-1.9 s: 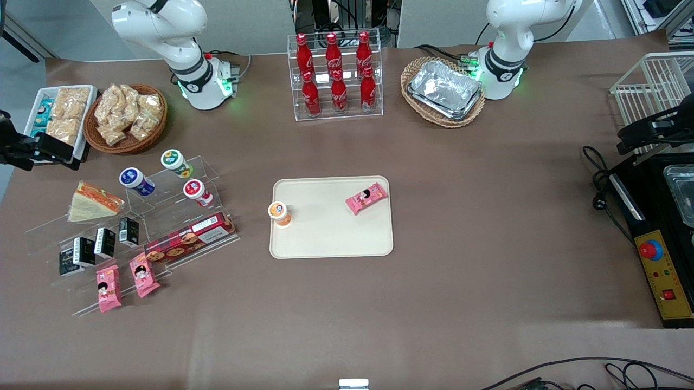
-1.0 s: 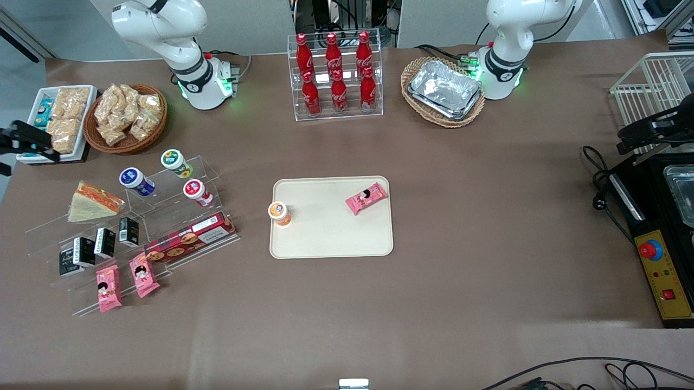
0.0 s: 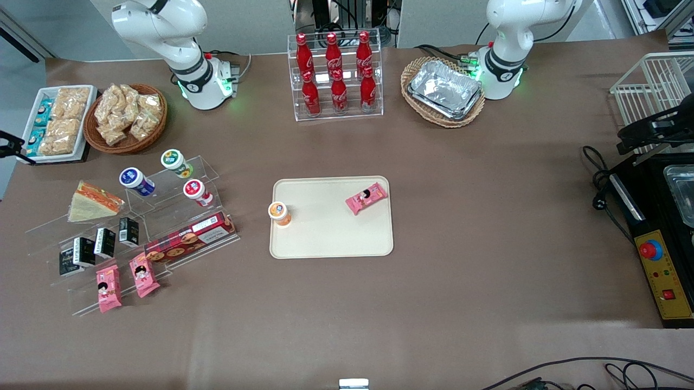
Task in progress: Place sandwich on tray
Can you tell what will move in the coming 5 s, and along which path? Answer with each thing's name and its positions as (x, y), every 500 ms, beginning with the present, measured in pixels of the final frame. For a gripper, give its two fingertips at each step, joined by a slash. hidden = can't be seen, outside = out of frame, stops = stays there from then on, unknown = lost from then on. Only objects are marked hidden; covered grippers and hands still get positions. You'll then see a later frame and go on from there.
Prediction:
wrapped triangular sandwich: (94, 203) (94, 203) (94, 203) (94, 203) (94, 203) (94, 203) (94, 203) (95, 204) (95, 205) (94, 199) (94, 188)
left gripper: (35, 164)/(23, 143) (26, 212)/(47, 173) (39, 211)/(55, 173) (47, 213)/(63, 176) (57, 215)/(74, 179) (64, 215)/(81, 182) (71, 216)/(87, 184) (77, 214)/(88, 188) (80, 210)/(85, 193) (78, 203)/(82, 188) (73, 195)/(80, 175)

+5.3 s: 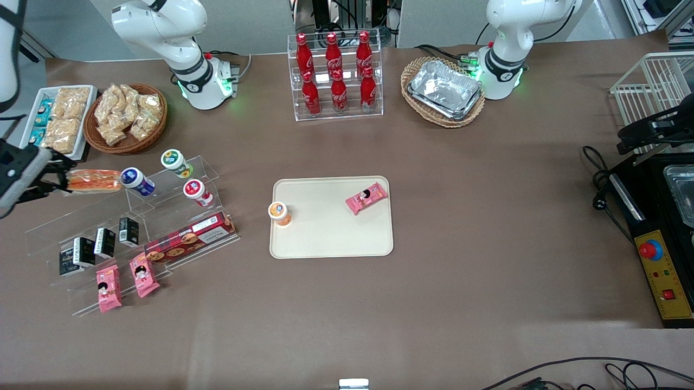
wrapped triangular sandwich: (94, 181) (157, 179) (223, 179) (304, 196) (337, 220) (336, 225) (336, 230) stops
left gripper: (71, 191)/(79, 168) (138, 186)/(146, 166) (208, 185)/(216, 166) (298, 203)/(307, 185) (335, 225)/(345, 210) (338, 230)/(348, 215) (340, 234)/(351, 220) (343, 238)/(354, 224) (343, 238)/(356, 220) (337, 237)/(350, 218) (310, 225)/(320, 203)

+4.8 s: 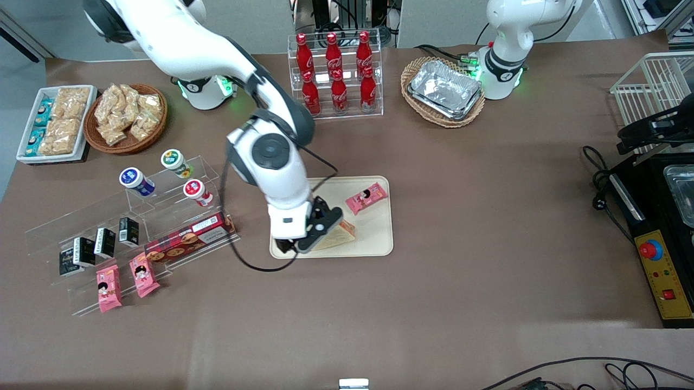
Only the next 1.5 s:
left gripper: (326, 236)/(339, 216) (287, 210)/(295, 186) (219, 173)/(226, 154) (140, 173)/(137, 152)

